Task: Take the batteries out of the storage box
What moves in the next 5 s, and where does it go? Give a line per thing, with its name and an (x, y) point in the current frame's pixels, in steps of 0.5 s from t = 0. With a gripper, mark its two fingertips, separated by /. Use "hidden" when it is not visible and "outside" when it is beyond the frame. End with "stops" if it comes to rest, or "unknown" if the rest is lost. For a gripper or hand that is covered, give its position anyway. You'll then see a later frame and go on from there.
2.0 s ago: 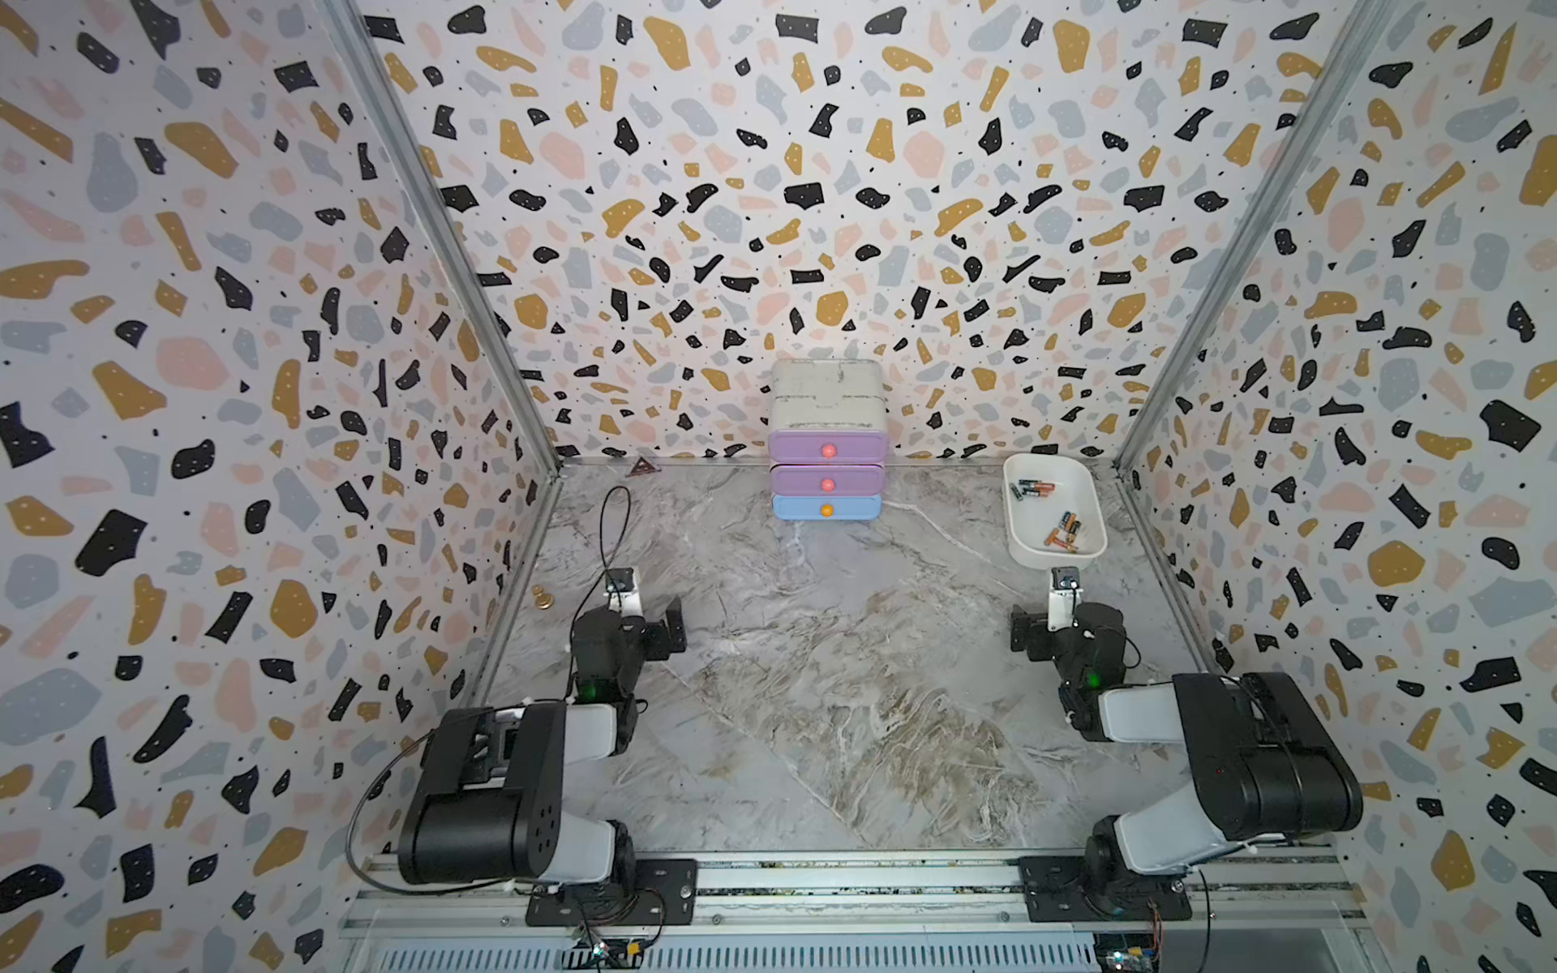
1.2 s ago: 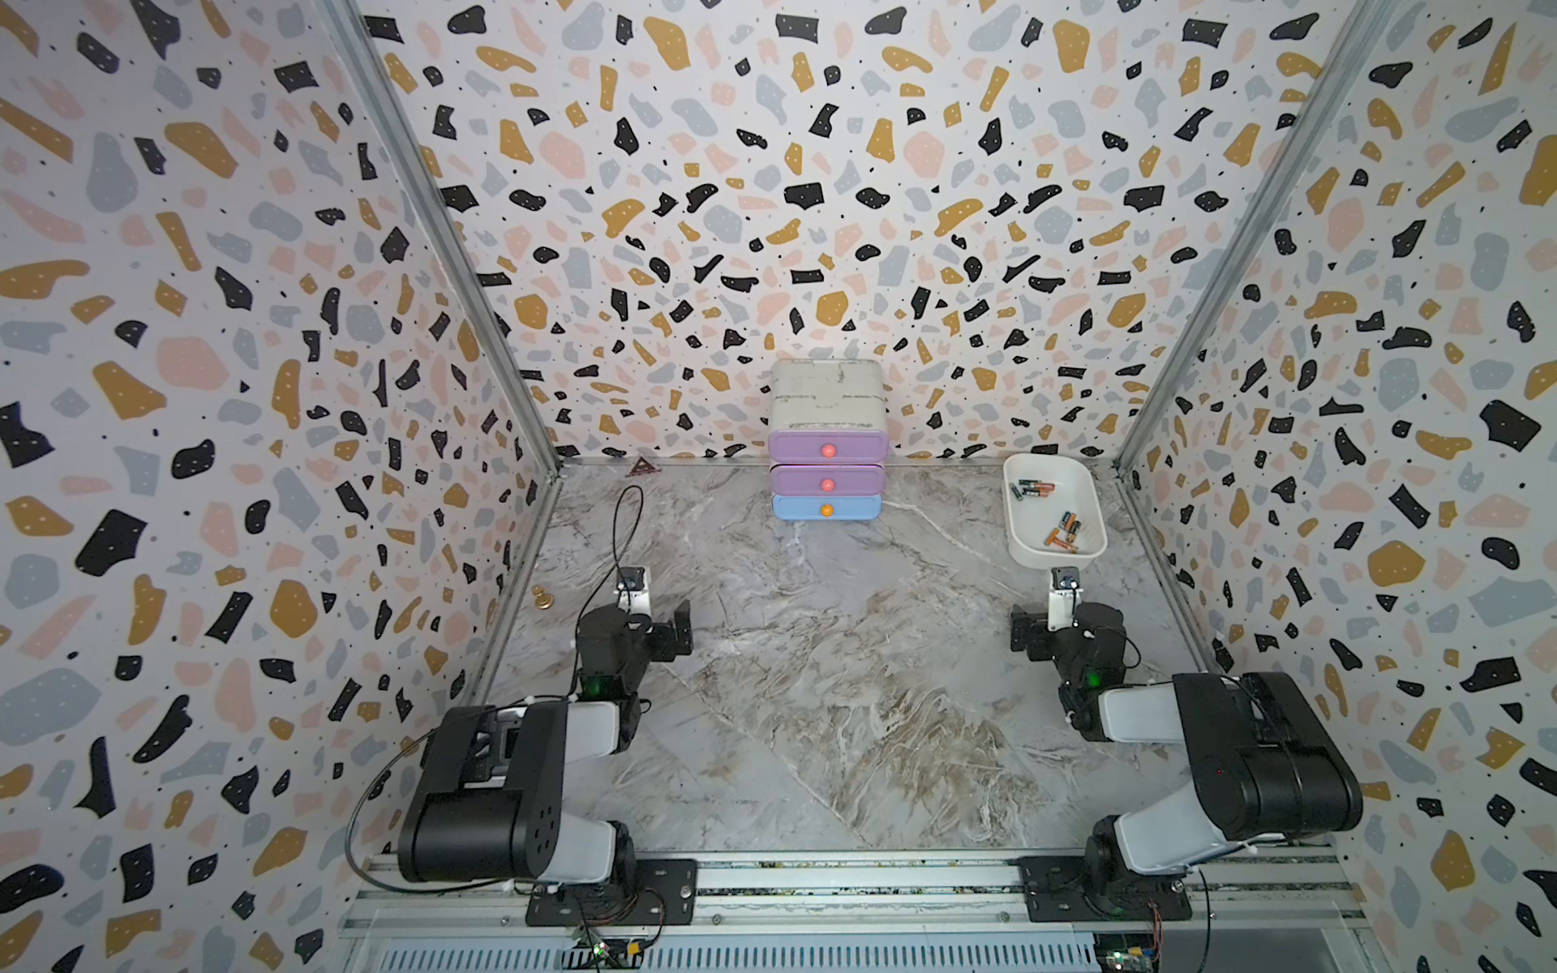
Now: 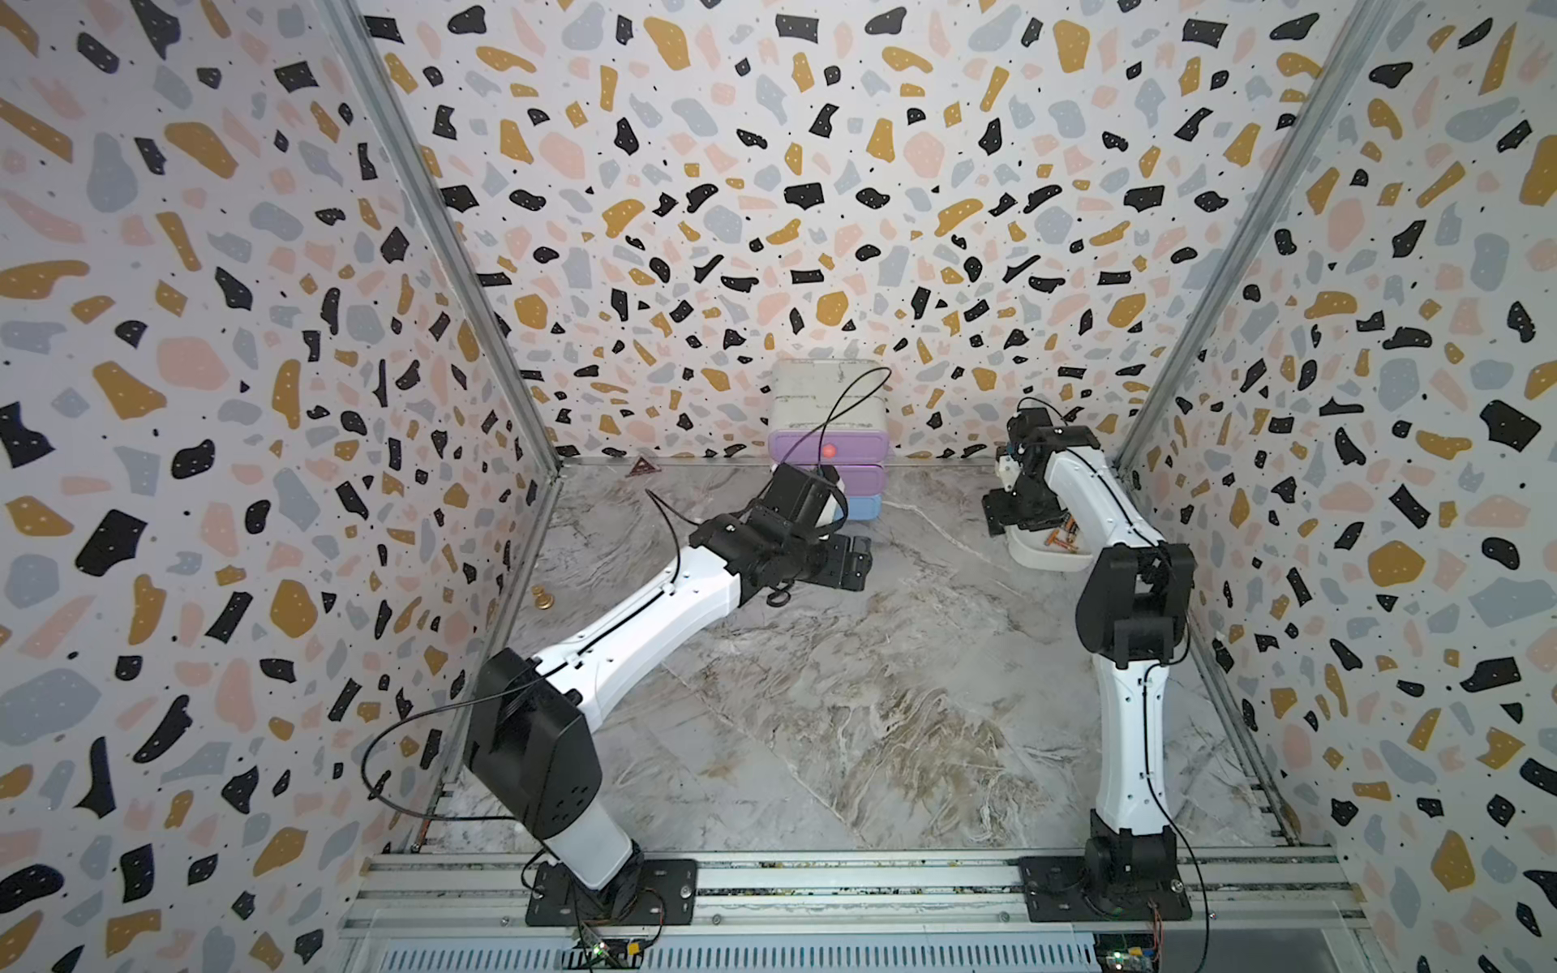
white storage box: (1053, 511) (1055, 527) (1057, 543) (1022, 568) (932, 608) (885, 614) (858, 619) stops
robot's left gripper: (808, 551)/(867, 561) (805, 570)/(863, 581) (777, 567)/(839, 580) (684, 627)/(751, 623) (665, 659)/(729, 647) (664, 661)/(728, 649) (662, 662)/(727, 652) (654, 638)/(719, 626) (829, 551)/(864, 565) (838, 594)/(865, 607) (847, 609)/(864, 617)
robot's right gripper: (993, 532)/(1032, 528) (1002, 538)/(1016, 535) (1005, 543)/(1009, 542) (984, 606)/(989, 605) (887, 659)/(891, 658) (833, 659)/(837, 659) (803, 666)/(820, 663) (797, 611)/(836, 604) (946, 651)/(984, 637) (924, 662)/(956, 641) (944, 642)/(979, 621)

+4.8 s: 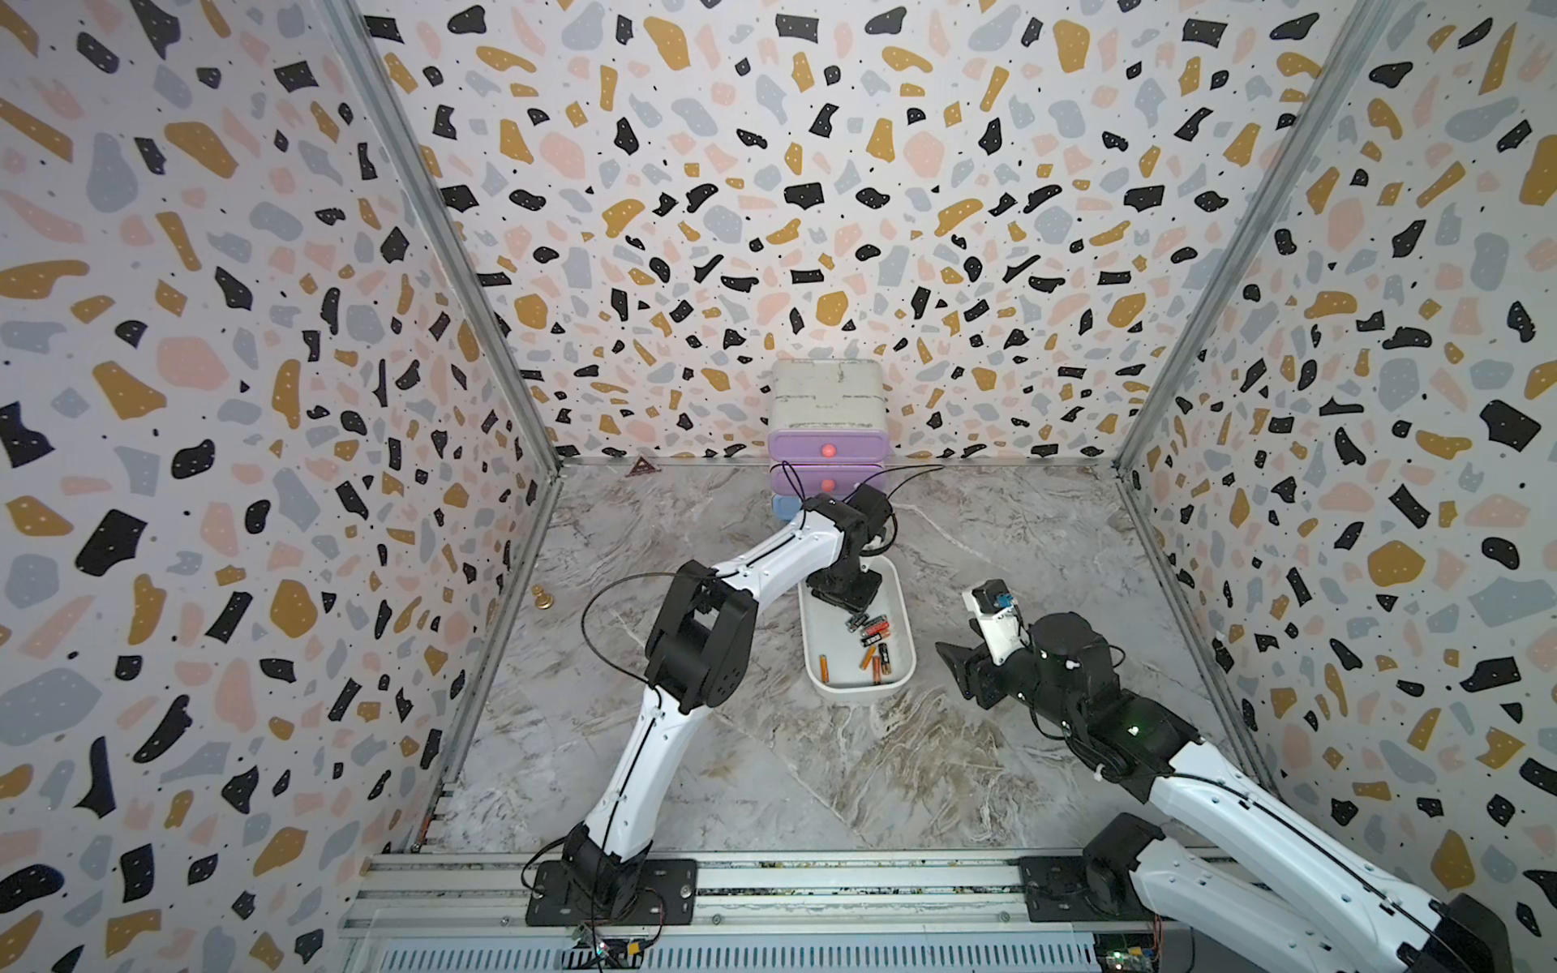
dark battery: (854, 620) hidden hidden hidden (752, 618) (752, 619) (752, 620) (752, 620) hidden hidden hidden
robot's left gripper: (842, 603)/(865, 614) (848, 611)/(861, 618) (853, 612)/(856, 613) (818, 530)/(822, 531) (745, 617)/(749, 617) (750, 610)/(754, 609) (745, 616)/(764, 616) (756, 580)/(779, 580) (853, 595)/(871, 605) (855, 608)/(872, 618) (849, 621)/(864, 630)
robot's right gripper: (939, 645)/(973, 623) (951, 642)/(986, 622) (955, 644)/(993, 624) (941, 652)/(976, 632) (926, 646)/(961, 626) (929, 651)/(964, 631) (932, 648)/(968, 627) (939, 648)/(980, 627) (973, 644)/(1017, 630) (927, 670)/(960, 646) (936, 666)/(969, 640)

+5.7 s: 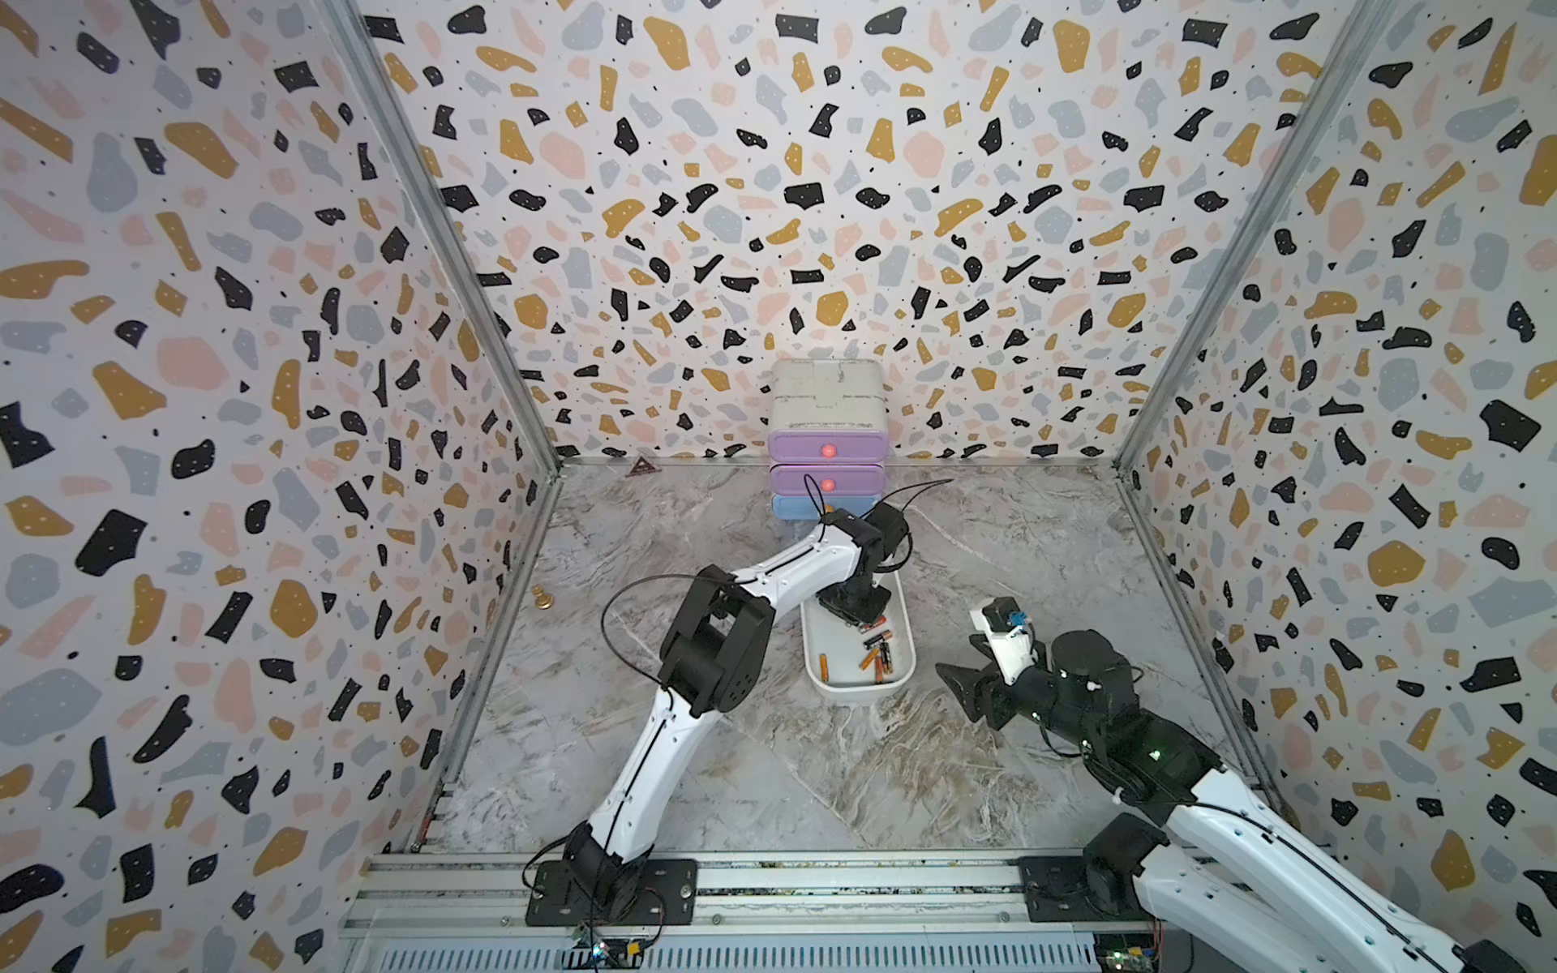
robot's left gripper: (854, 619)/(859, 622) (858, 600)/(862, 602) (735, 576)/(741, 576) (714, 619)/(719, 619) (733, 615)/(738, 615) (722, 616)/(742, 615) (776, 559)/(795, 563) (875, 603)/(887, 611) stops
robot's right gripper: (938, 666)/(972, 640) (939, 665)/(973, 639) (915, 650)/(948, 627) (903, 671)/(936, 644) (905, 671)/(938, 644) (910, 664)/(946, 636) (941, 638)/(984, 617) (996, 637)/(1046, 628) stops

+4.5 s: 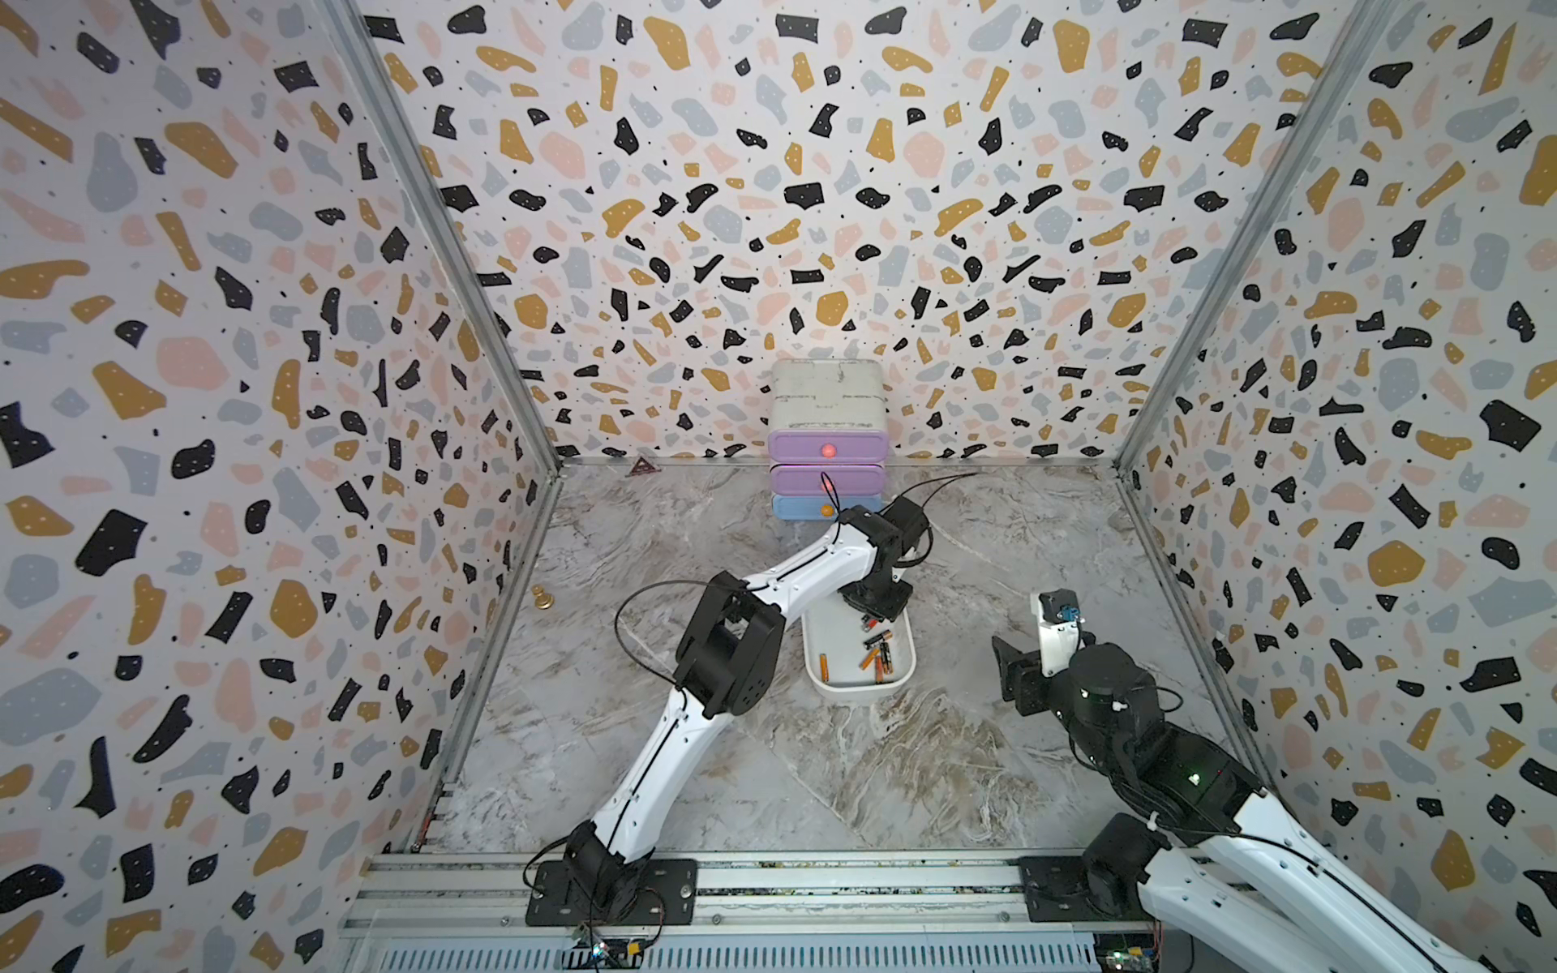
robot's left gripper: (874, 611)/(883, 616) (872, 611)/(884, 617) (869, 613)/(880, 619) (858, 616)/(870, 621) (836, 621)/(852, 628) (836, 613)/(854, 620) (849, 618)/(862, 623) (850, 626)/(862, 631) (854, 624)/(861, 627) (852, 588)/(859, 591) (701, 580)/(708, 580)
robot's right gripper: (995, 639)/(1044, 628) (994, 640)/(1043, 627) (992, 641)/(1041, 628) (992, 641)/(1040, 629) (991, 641)/(1040, 629) (987, 642)/(1035, 629) (959, 649)/(1003, 630) (927, 665)/(962, 637) (930, 663)/(966, 635) (929, 663)/(965, 634) (895, 657)/(929, 629)

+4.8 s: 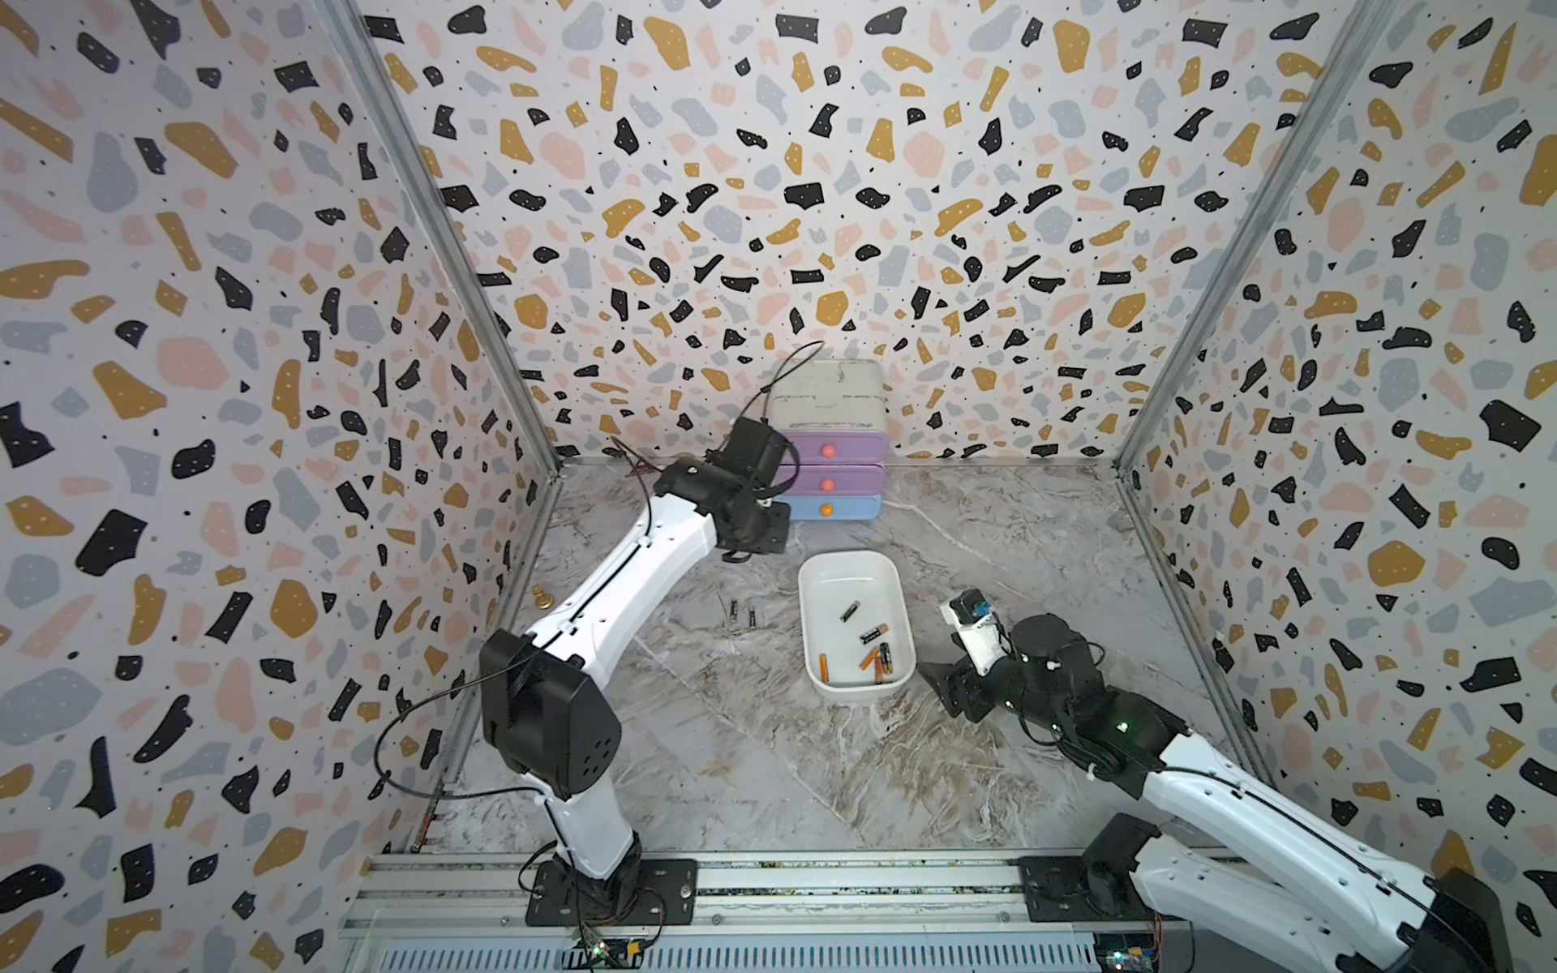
robot's left gripper: (758, 536)/(765, 537) (704, 605)/(711, 605) (710, 614)/(717, 614) (703, 610)/(724, 610) (692, 574)/(716, 572) (691, 589)/(716, 586) (697, 596)/(722, 593) (698, 596)/(724, 593) (741, 599)/(771, 596) (762, 567)/(791, 565) (845, 598)/(870, 613)
robot's right gripper: (918, 666)/(952, 638) (891, 663)/(925, 634) (897, 664)/(932, 636) (873, 649)/(911, 628) (847, 621)/(882, 610) (846, 601)/(878, 598) (838, 608)/(867, 609) (843, 611)/(858, 612) (859, 617)/(865, 616) (867, 589)/(874, 588) (939, 624)/(945, 623)

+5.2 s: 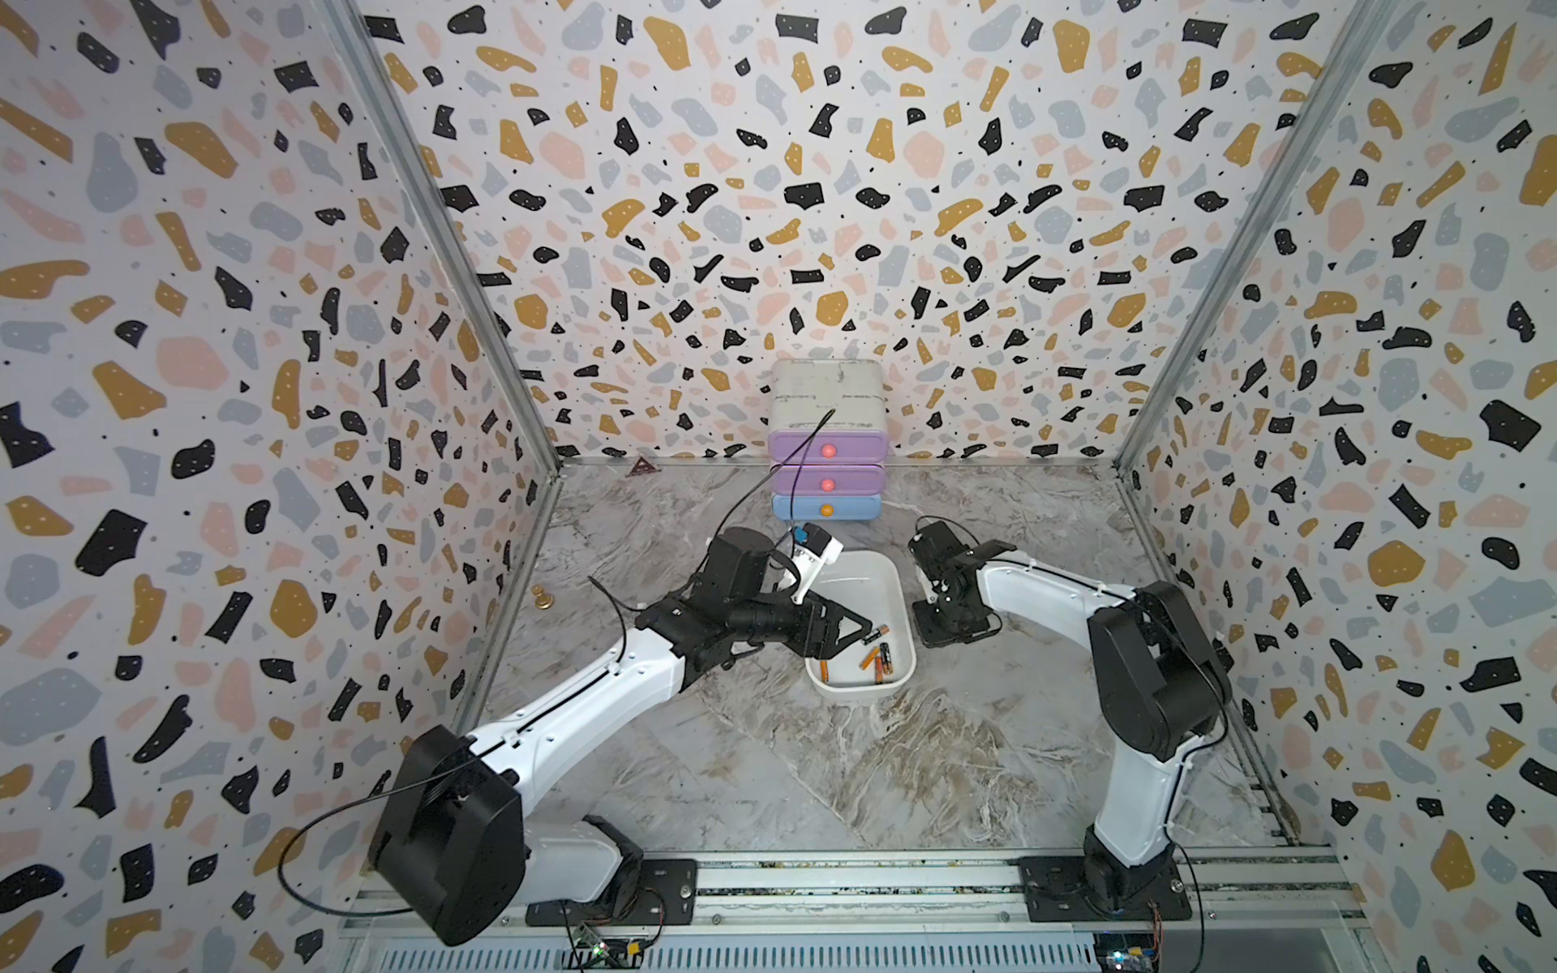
black battery with white label: (873, 635) (873, 635) (873, 635) (873, 635) hidden hidden hidden hidden hidden hidden (961, 623)
robot's left gripper: (843, 613)/(869, 627) (830, 605)/(861, 620) (805, 614)/(839, 627) (736, 603)/(769, 599) (742, 608)/(775, 602) (739, 612)/(774, 606) (737, 611)/(772, 606) (736, 611)/(772, 605) (764, 602)/(801, 602) (825, 613)/(861, 630) (817, 614)/(854, 631)
robot's right gripper: (936, 637)/(942, 636) (935, 631)/(946, 628) (931, 622)/(950, 618) (873, 617)/(895, 598) (870, 647)/(882, 615) (870, 645)/(874, 620) (865, 629)/(867, 620) (845, 604)/(851, 599) (906, 573)/(914, 570) (971, 604)/(979, 603) (957, 618)/(965, 617)

